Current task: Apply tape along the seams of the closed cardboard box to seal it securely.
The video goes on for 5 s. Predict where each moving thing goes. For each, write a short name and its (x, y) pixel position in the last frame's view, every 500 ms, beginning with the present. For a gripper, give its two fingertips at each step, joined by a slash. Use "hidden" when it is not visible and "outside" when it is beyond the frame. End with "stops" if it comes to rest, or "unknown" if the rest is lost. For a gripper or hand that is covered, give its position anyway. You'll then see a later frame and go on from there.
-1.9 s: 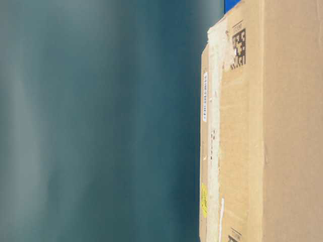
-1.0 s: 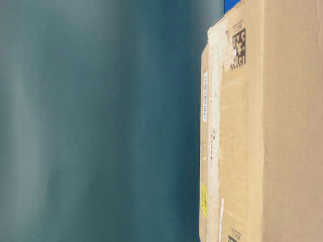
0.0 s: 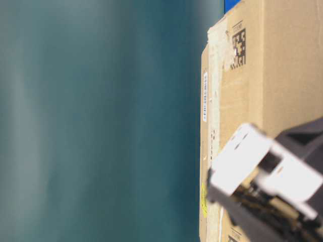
brown tape strip: hidden hidden hidden hidden hidden hidden (179, 115) (205, 128) (211, 134) (212, 137) (212, 139)
robot's left gripper: outside outside outside outside (209, 132)/(218, 137) (140, 146)/(147, 148) (141, 141)/(146, 143) (172, 156)/(176, 159) (193, 165)/(197, 169) (206, 176)/(209, 180) (204, 175)/(207, 178)
robot's right gripper: outside outside outside outside outside outside outside outside outside (117, 38)/(116, 42) (146, 115)/(140, 113)

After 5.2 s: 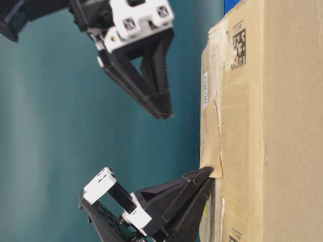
brown tape strip: (212, 139) (211, 141) (210, 143) (210, 144) (210, 151) (210, 155) stops
robot's left gripper: (204, 175)/(208, 179) (203, 176)/(207, 180) (202, 177)/(205, 181) (204, 181)/(208, 185) (191, 171)/(218, 200) (183, 165)/(218, 207) (184, 167)/(218, 211) (165, 169)/(202, 209) (107, 182)/(132, 196) (125, 168)/(127, 169) (193, 166)/(195, 167)
robot's right gripper: (164, 125)/(157, 121) (205, 133)/(192, 128) (215, 132)/(201, 126) (215, 131)/(201, 126) (215, 131)/(201, 125) (216, 130)/(202, 125) (223, 126)/(208, 121) (223, 123)/(208, 118) (162, 123)/(155, 119) (146, 149)/(144, 145) (196, 177)/(192, 172)

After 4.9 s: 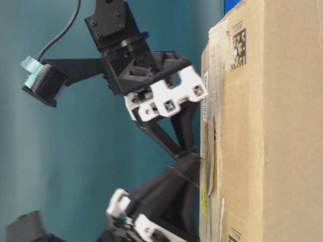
brown tape strip: (209, 156) (216, 156) (214, 156) (211, 156) (218, 156) (222, 156) (222, 156) (219, 156) stops
robot's left gripper: (181, 161)/(183, 162) (219, 189)/(220, 189) (223, 205)/(225, 206) (176, 161)/(177, 161) (216, 165)/(218, 165) (241, 191)/(243, 192) (246, 214)/(248, 216) (184, 225)/(186, 226) outside outside unknown
robot's right gripper: (186, 175)/(182, 171) (221, 156)/(217, 152) (221, 124)/(217, 121) (174, 153)/(172, 149) (203, 175)/(199, 170) (234, 160)/(230, 155) (247, 129)/(242, 125) (171, 109)/(170, 108) (117, 6)/(119, 13) outside unknown

